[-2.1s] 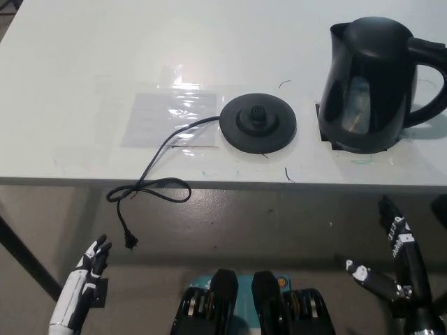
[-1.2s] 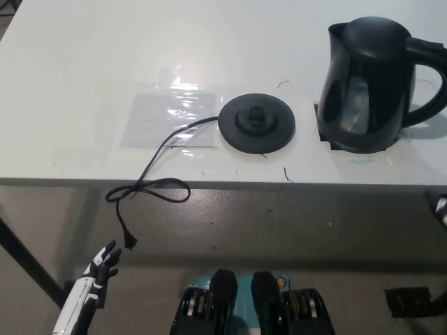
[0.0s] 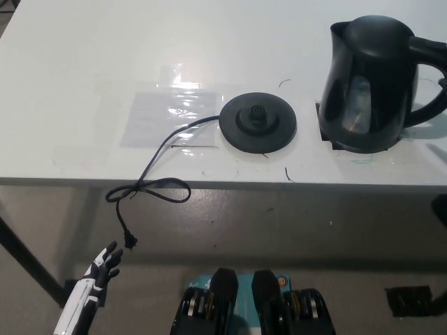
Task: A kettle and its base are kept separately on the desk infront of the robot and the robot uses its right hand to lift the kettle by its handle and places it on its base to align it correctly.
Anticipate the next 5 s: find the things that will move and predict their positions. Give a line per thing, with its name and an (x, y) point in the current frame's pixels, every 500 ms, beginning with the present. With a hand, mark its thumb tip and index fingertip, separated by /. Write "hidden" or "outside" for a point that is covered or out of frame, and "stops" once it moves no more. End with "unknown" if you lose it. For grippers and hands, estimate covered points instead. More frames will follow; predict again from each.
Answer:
black electric kettle: (376, 84) (376, 84) (376, 84) (376, 84) (376, 84) (376, 84) (376, 84) (379, 83) (387, 84) (385, 72) (375, 47)
right robot hand: (439, 82)/(446, 35) (410, 91)/(446, 40) (407, 109)/(446, 53) (420, 80)/(446, 34) (418, 57)/(446, 17) (417, 69)/(446, 28) (418, 69)/(444, 38) (427, 71)/(437, 62) (433, 74)/(446, 54) (435, 67)/(446, 43) (432, 44)/(446, 20)

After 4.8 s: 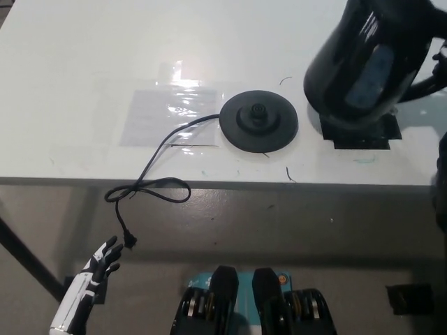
black electric kettle: (379, 54) (370, 35) (334, 33) (305, 38) (277, 48) (277, 45) (271, 56) (257, 61) (257, 63) (264, 63) (266, 65)
left robot hand: (120, 255)/(116, 237) (120, 256)/(116, 238) (121, 256)/(116, 239) (121, 257)/(117, 239) (123, 258)/(120, 240) (124, 258)/(121, 240) (125, 258)/(123, 240) stops
right robot hand: (434, 57)/(446, 28) (429, 25)/(445, 8) (391, 6)/(402, 0) (350, 0)/(359, 0) (328, 9)/(335, 0) (330, 8)/(335, 0) (323, 24)/(335, 0) (310, 31)/(316, 3) (310, 33)/(315, 6) (318, 32)/(323, 9) (319, 35)/(326, 13)

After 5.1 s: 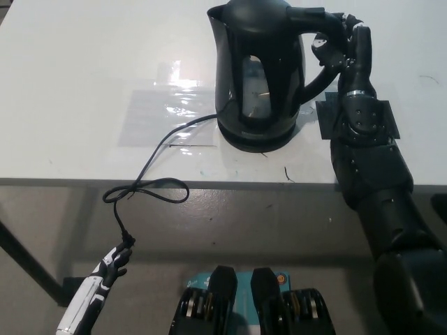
black electric kettle: (266, 66) (267, 67) (268, 68) (263, 68) (257, 67) (246, 63) (262, 65) (272, 66) (265, 66) (256, 66) (258, 68)
right robot hand: (319, 36)/(327, 15) (320, 38)/(324, 10) (322, 41)/(327, 15) (317, 43)/(324, 15) (311, 41)/(321, 8) (299, 33)/(309, 2) (314, 35)/(322, 10) (325, 36)/(331, 10) (319, 40)/(330, 10) (312, 43)/(324, 11) (312, 40)/(315, 10)

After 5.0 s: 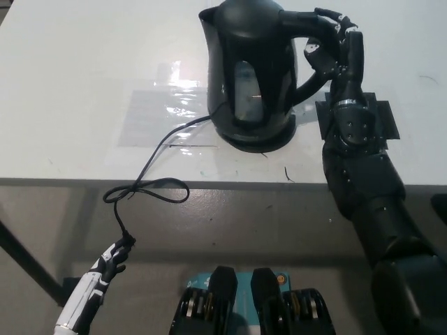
black electric kettle: (258, 68) (265, 66) (267, 64) (263, 68) (261, 69) (265, 70) (269, 71) (275, 71) (267, 72) (253, 74) (248, 72)
left robot hand: (127, 256)/(124, 239) (127, 255)/(124, 239) (127, 255)/(124, 237) (126, 253)/(124, 236) (126, 251)/(124, 234) (126, 251)/(124, 233) (126, 250)/(123, 233) (126, 250)/(123, 232) (125, 249)/(123, 232) (126, 246)/(123, 229) (126, 244)/(123, 226)
right robot hand: (312, 40)/(315, 10) (316, 34)/(324, 8) (321, 35)/(324, 4) (316, 43)/(325, 10) (313, 42)/(317, 11) (316, 40)/(317, 10) (322, 42)/(324, 13) (333, 51)/(340, 21) (323, 52)/(331, 22) (301, 45)/(306, 16) (287, 35)/(297, 5)

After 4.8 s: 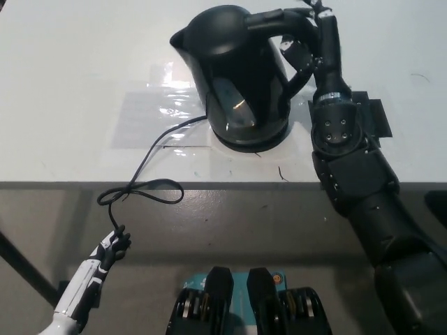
black electric kettle: (246, 73) (251, 71) (247, 72) (250, 72) (257, 71) (263, 76) (265, 80) stops
right robot hand: (286, 37)/(291, 8) (287, 33)/(307, 0) (279, 41)/(299, 0) (285, 51)/(304, 6) (311, 60)/(339, 9) (335, 56)/(378, 6) (345, 44)/(405, 2) (373, 100)/(434, 46) (405, 223)/(446, 163) (386, 283)/(431, 223) (353, 282)/(401, 218)

